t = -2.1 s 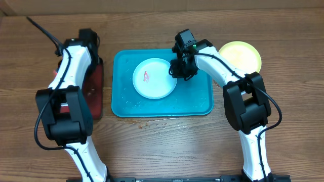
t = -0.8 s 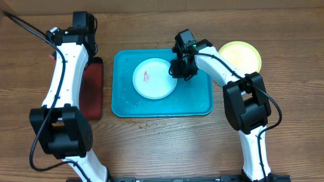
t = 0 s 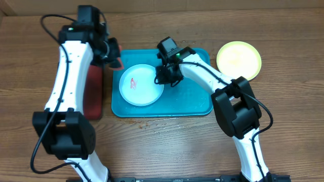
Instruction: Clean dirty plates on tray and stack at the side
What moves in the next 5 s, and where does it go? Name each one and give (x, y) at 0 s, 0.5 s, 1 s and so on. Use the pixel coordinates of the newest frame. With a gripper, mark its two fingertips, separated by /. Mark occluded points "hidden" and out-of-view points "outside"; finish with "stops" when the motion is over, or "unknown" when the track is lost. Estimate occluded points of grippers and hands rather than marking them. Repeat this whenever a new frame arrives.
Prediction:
light blue plate: (141, 85) (142, 82) (148, 77) stops
orange and dark green sponge: (116, 60) (146, 76) (146, 74) (147, 73) (147, 77) (138, 75) (144, 74) (152, 81) (143, 77) (147, 76) (150, 81)
robot's left gripper: (117, 58)/(117, 58) (147, 73)/(147, 73) (147, 70)/(147, 70) (147, 69)/(147, 69) (146, 74)/(146, 74) (135, 71)/(136, 71) (148, 69)/(148, 69) (155, 80)/(155, 80) (133, 76)/(133, 76) (149, 69)/(149, 69) (157, 85)/(157, 85)
robot's right gripper: (164, 81)/(164, 81) (166, 79)/(166, 79) (172, 76)/(172, 76) stops

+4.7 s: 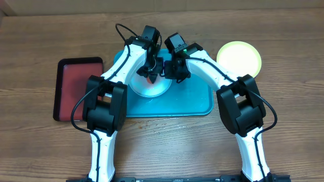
orange and dark green sponge: (152, 76) (148, 84) (147, 81) (147, 73) (144, 80) (140, 76) (137, 78) (139, 78) (146, 74) (149, 81) (126, 68)
robot's left gripper: (156, 74)/(156, 74) (152, 87)/(152, 87) (140, 69)/(140, 69) (156, 69)/(157, 69) (143, 76)/(143, 76) (137, 64)/(137, 64) (137, 83)/(137, 83) (143, 69)/(143, 69) (146, 72)/(146, 72) (156, 81)/(156, 81) (127, 66)/(127, 66)

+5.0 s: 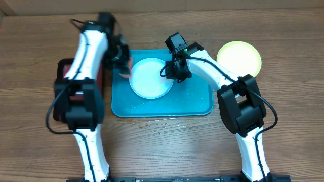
light blue plate: (151, 78) (151, 78) (151, 78) (151, 78) (156, 64) (156, 47) (156, 50) (174, 47) (211, 38) (233, 33) (233, 33)
orange and dark green sponge: (126, 68) (102, 76) (87, 83) stops
robot's left gripper: (127, 66)/(127, 66) (92, 69)/(92, 69) (83, 81)/(87, 79) (79, 82)/(81, 81) (72, 83)/(92, 71) stops
robot's right gripper: (174, 77)/(174, 77) (174, 76)/(174, 76) (174, 76)/(174, 76) (174, 76)/(174, 76) (179, 57)/(179, 57) (167, 39)/(167, 39) (163, 28)/(163, 28) (188, 35)/(189, 35) (269, 47)/(269, 47) (262, 45)/(269, 48) (238, 43)/(245, 48)

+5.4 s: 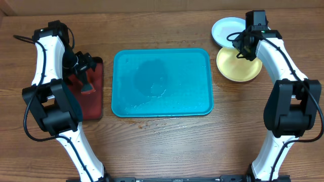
light blue plate: (232, 33) (229, 38) (226, 44) (229, 50) (238, 55) (238, 59) (239, 62) stops
robot's right gripper: (241, 46)/(247, 51) (239, 46)/(245, 53) (242, 56)/(242, 56) (250, 62)/(250, 62) (264, 66)/(264, 66) (255, 68)/(259, 70) (251, 67)/(260, 71) (228, 67)/(239, 69) (221, 91)/(251, 95) (221, 91)/(251, 94) (221, 83)/(251, 86)

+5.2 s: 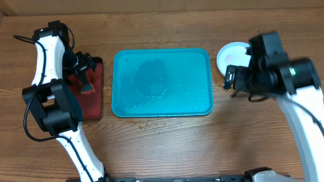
robot's left gripper: (73, 83)/(93, 70) (74, 83)/(93, 70) (74, 83)/(93, 70) (74, 83)/(93, 70) (74, 83)/(93, 70) (74, 83)/(93, 70) (74, 83)/(93, 70) (74, 83)/(93, 70) (74, 83)/(93, 70) (74, 83)/(94, 70) (68, 58)/(93, 45)
robot's right gripper: (223, 81)/(253, 85) (228, 90)/(255, 95) (228, 98)/(253, 100) (232, 101)/(257, 103) (234, 103)/(259, 105) (238, 99)/(266, 98) (237, 102)/(265, 102) stops

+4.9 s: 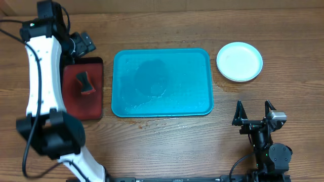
robot's left gripper: (68, 63)/(91, 49) (88, 58)/(116, 53) (86, 102)/(115, 100) (89, 107)/(118, 109) (92, 104)/(120, 107) (91, 103)/(119, 106) (95, 106)/(122, 108) (95, 107)/(122, 108) (91, 107)/(118, 107) stops

